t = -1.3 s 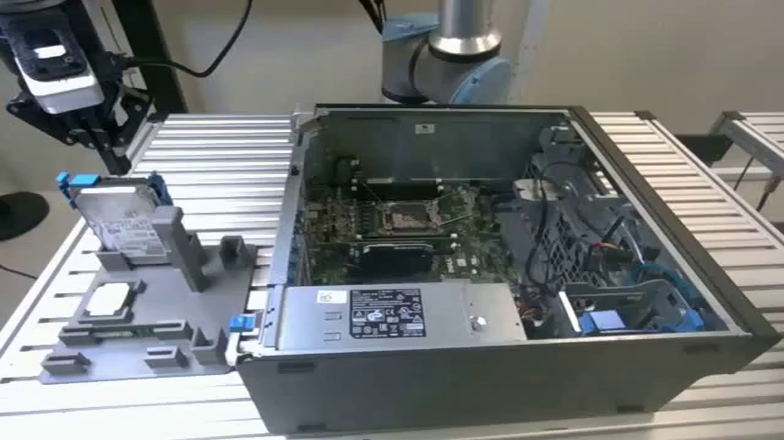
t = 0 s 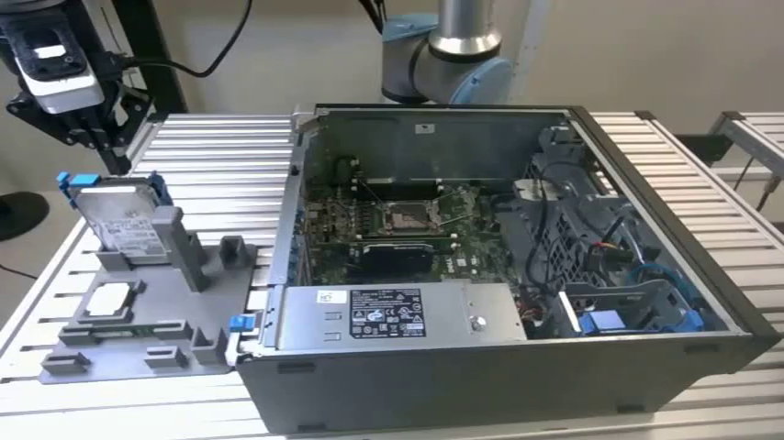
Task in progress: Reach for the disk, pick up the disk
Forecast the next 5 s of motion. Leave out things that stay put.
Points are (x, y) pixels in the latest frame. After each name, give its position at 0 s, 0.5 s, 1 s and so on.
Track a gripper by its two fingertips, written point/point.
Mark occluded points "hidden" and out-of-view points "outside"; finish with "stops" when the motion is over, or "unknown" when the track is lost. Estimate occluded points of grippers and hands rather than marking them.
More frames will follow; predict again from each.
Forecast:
black robot gripper: (116, 172)/(125, 171) (112, 170)/(120, 169) (107, 168)/(116, 167) (103, 166)/(111, 164) (97, 164)/(105, 163) (87, 164)/(95, 163) (79, 165)/(88, 164) stops

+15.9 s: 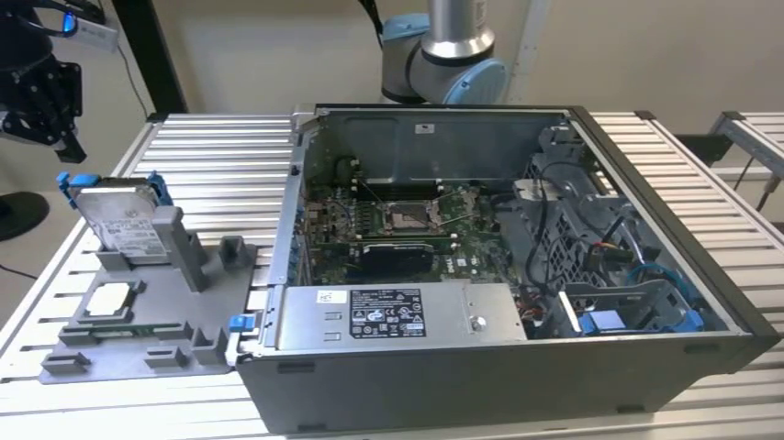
black robot gripper: (74, 161)/(78, 159) (69, 165)/(81, 156) (66, 169)/(84, 152) (64, 171)/(86, 149) (64, 171)/(86, 149) (67, 174)/(88, 152) (70, 177)/(91, 155) (72, 179)/(93, 157) (72, 182)/(93, 160) (72, 187)/(93, 165) (75, 192)/(95, 170)

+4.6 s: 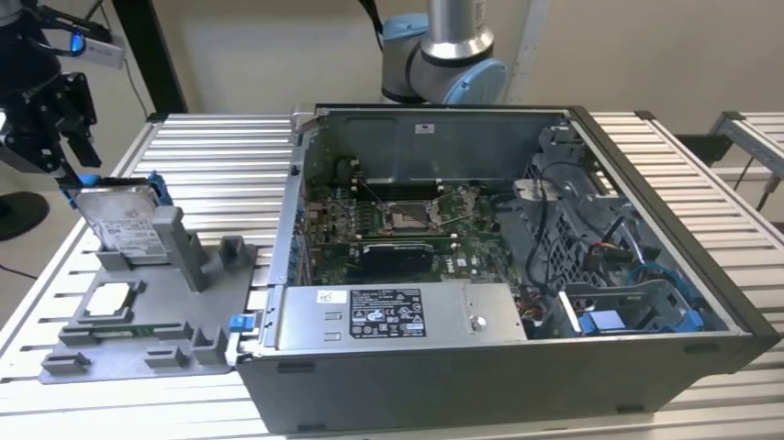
black robot gripper: (72, 188)/(93, 166) (75, 193)/(96, 171) (78, 199)/(99, 177) (81, 203)/(102, 181) (85, 207)/(105, 186) (89, 211)/(108, 190) (93, 215)/(111, 194) (96, 219)/(114, 198) (99, 222)/(117, 201) (103, 226)/(120, 205) (104, 228)/(121, 207)

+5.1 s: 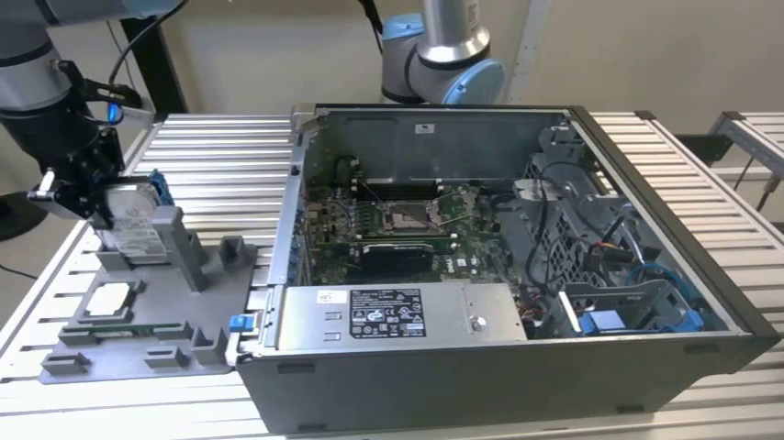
hard disk in blue caddy: (125, 220) (125, 220) (125, 219) (126, 218) (126, 217) (126, 215) (125, 214) (124, 213) (123, 211) (121, 206) (119, 203)

